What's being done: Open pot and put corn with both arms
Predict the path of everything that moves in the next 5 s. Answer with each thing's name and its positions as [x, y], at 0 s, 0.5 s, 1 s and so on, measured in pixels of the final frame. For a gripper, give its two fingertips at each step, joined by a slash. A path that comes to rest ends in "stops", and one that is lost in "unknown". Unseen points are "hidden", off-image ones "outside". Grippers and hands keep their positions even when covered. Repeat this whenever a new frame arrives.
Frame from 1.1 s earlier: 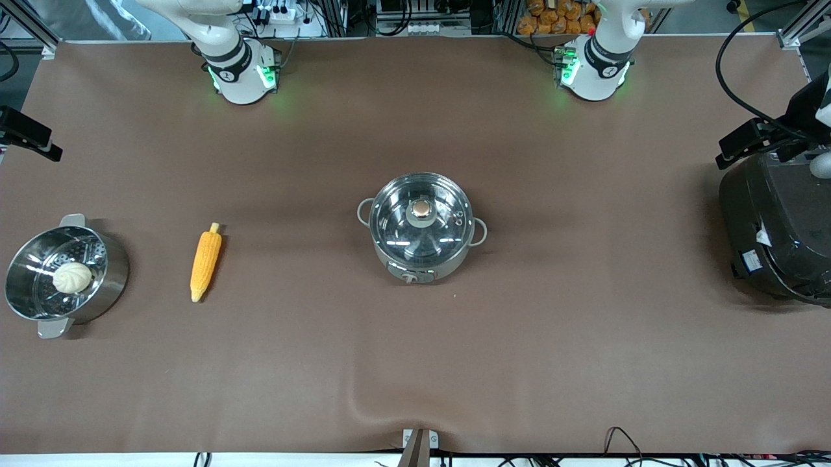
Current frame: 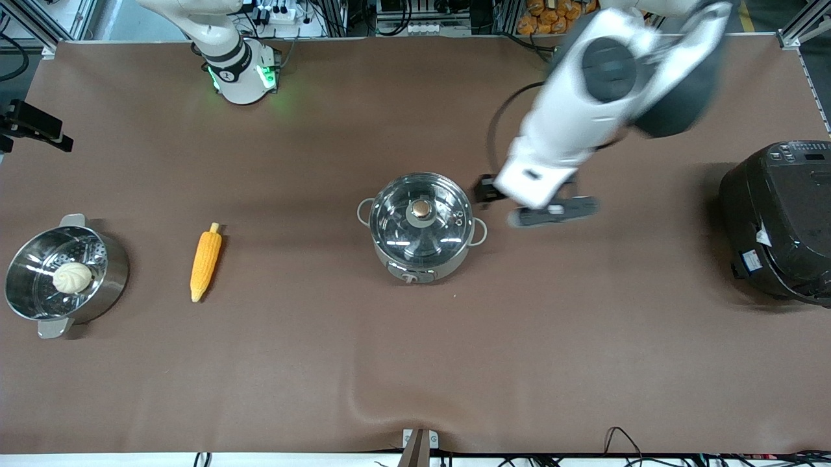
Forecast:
glass pot lid with knob: [421, 217] [421, 217] [421, 217] [421, 217] [421, 217] [421, 217] [448, 232] [580, 228] [620, 240] [658, 253] [647, 251]
yellow corn cob: [205, 262] [205, 262] [205, 262] [205, 262] [205, 262] [205, 262] [204, 263] [198, 265] [287, 247] [380, 228] [415, 229]
robot's left gripper: [484, 205]/[529, 198] [426, 209]/[467, 199] [408, 213]/[447, 204] [405, 213]/[441, 206] [410, 214]/[435, 209] [411, 214]/[431, 210] [439, 223]/[460, 217] [577, 223]/[603, 218] [662, 236]/[687, 233] [668, 253]/[691, 252] [645, 249]/[665, 250]
robot's right gripper: [14, 147]/[70, 146] [16, 148]/[72, 148] [54, 187]/[106, 185] [93, 214]/[139, 213] [149, 239]/[188, 237] [188, 248]/[222, 246] [193, 252]/[214, 251] [190, 252]/[205, 251] [225, 232]/[240, 232] [374, 197]/[388, 199] [424, 203]/[437, 206]

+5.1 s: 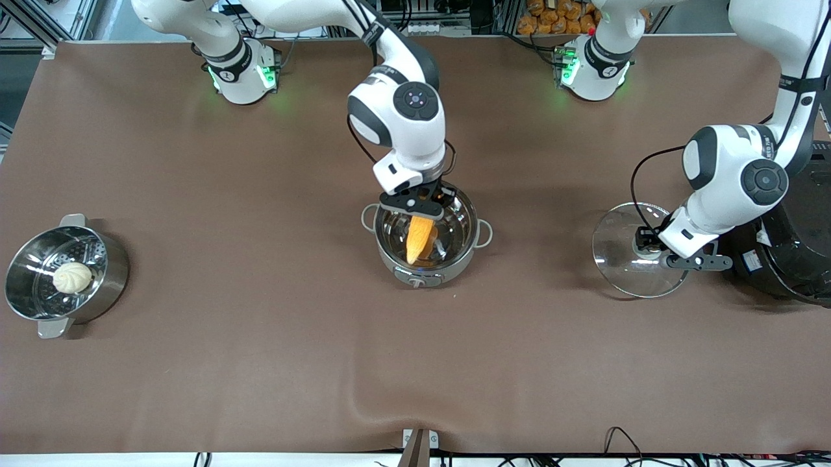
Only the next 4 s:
glass pot lid with knob: [641, 249] [630, 248] [616, 247] stops
robot's left gripper: [641, 248]/[661, 248] [623, 244]/[642, 244] [616, 244]/[635, 243] [619, 251]/[657, 249] [658, 224]/[706, 217] [677, 196]/[730, 188] [684, 183]/[738, 175] [682, 158]/[735, 151] [697, 145]/[750, 138]
robot's right gripper: [419, 208]/[432, 211] [402, 210]/[430, 217] [330, 224]/[370, 235] [186, 226]/[231, 231] [106, 196]/[154, 198] [26, 160]/[81, 167] [28, 166]/[82, 172] stops

